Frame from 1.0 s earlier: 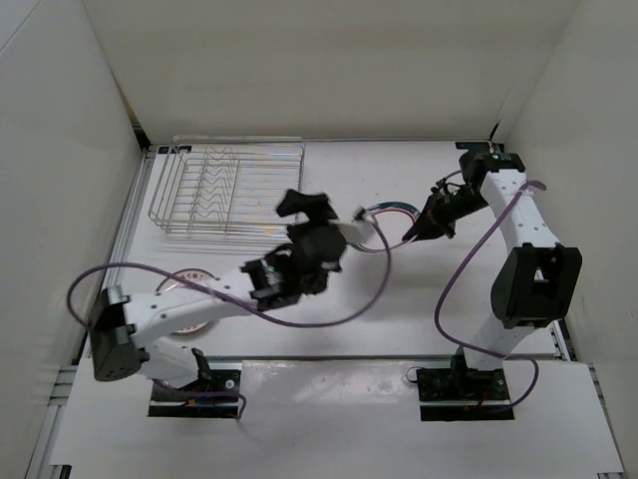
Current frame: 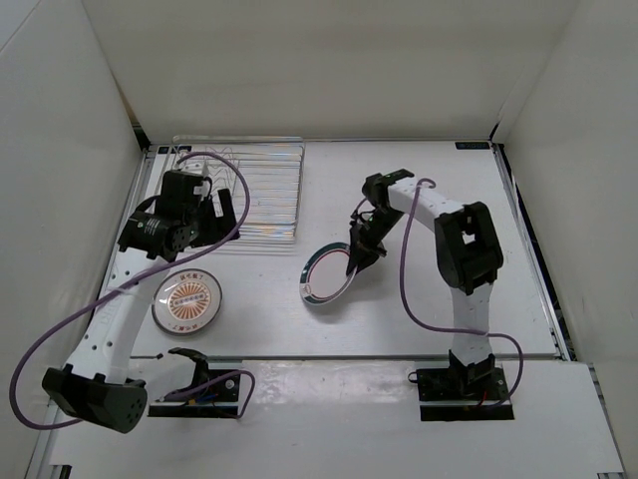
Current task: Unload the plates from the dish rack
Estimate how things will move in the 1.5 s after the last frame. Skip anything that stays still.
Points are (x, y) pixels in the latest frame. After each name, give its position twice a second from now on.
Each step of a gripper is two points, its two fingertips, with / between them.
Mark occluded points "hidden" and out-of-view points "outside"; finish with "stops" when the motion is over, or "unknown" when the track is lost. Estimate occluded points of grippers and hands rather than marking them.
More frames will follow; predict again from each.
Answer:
green-rimmed white plate: (327, 273) (317, 280) stops
robot's left gripper: (199, 237)/(235, 230) (191, 252)/(227, 243) (197, 255)/(231, 244) (191, 281)/(226, 272)
robot's right gripper: (347, 275)/(350, 276) (340, 287)/(359, 294) (346, 249)/(375, 255) (411, 212)/(448, 217)

